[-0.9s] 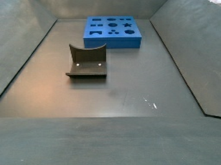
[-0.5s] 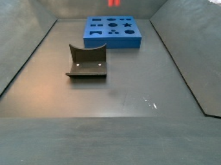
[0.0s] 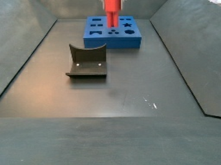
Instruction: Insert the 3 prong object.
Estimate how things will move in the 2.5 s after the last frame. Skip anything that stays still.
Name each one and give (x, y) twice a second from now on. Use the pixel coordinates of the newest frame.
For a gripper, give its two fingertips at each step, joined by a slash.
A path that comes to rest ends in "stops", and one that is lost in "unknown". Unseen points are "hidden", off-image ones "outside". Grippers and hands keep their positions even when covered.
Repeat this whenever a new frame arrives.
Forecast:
red three-prong peg: (113, 10) (113, 14) (113, 19) (112, 24) (112, 26) (114, 27)
robot gripper: (104, 9)/(122, 9) (105, 13)/(122, 13) (105, 19)/(122, 19) (104, 26)/(121, 26) (104, 28)/(120, 28) (106, 29)/(122, 30)

